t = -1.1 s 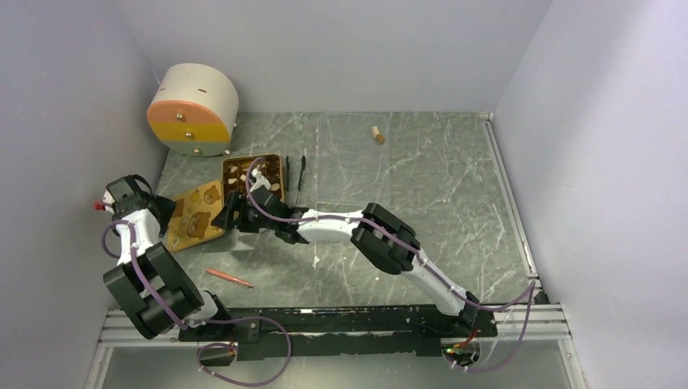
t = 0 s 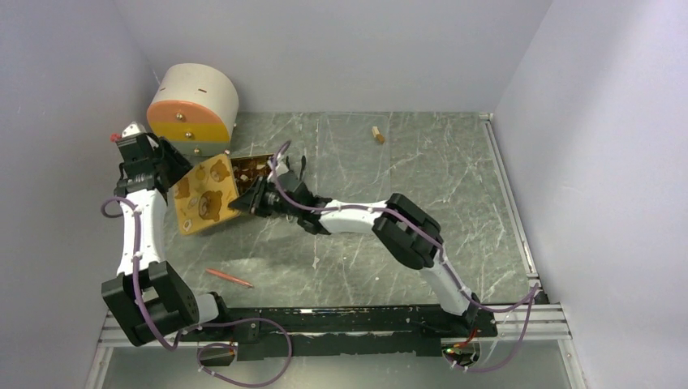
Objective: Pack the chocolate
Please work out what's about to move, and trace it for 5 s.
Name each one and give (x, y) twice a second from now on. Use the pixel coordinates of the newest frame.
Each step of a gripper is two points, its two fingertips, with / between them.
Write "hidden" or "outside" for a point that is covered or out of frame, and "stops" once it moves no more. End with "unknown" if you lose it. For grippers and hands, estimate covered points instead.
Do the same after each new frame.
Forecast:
yellow bear-print tin lid: (206, 194) (242, 173) (246, 177) (250, 176) (254, 176) stops
robot's left gripper: (173, 176)/(188, 163) (193, 176)/(205, 167) (212, 187)/(220, 181) (213, 188)/(224, 181) (223, 188)/(230, 184) stops
robot's right gripper: (231, 205)/(233, 206) (265, 178)/(267, 180) (266, 180)/(268, 182) (271, 180)/(273, 182) (277, 178)/(280, 182) (271, 178)/(283, 186) (283, 182)/(300, 186) (285, 175)/(297, 176) (281, 181)/(288, 181) stops

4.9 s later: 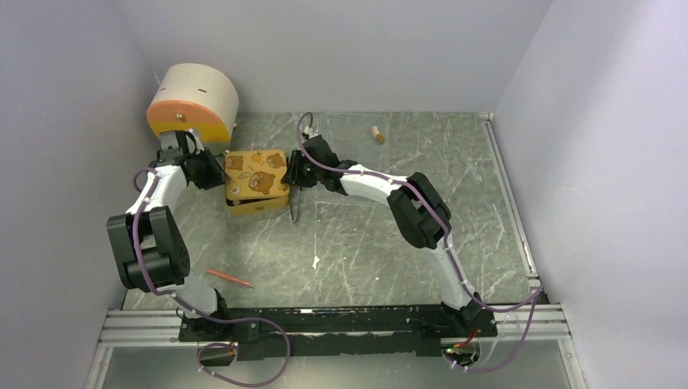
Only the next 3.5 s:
robot's left gripper: (226, 181)/(230, 178) (221, 195)/(227, 192) (215, 185)/(223, 180) (217, 175)/(222, 171) (219, 169)/(222, 166) (213, 164)/(219, 159) (238, 139)/(264, 132) (270, 167)/(291, 172)
robot's right gripper: (281, 182)/(288, 183) (279, 186)/(286, 186) (274, 175)/(282, 175) (270, 168)/(275, 168) (269, 168)/(273, 168) (267, 169)/(275, 169) (306, 160)/(333, 159) (356, 164)/(386, 163)

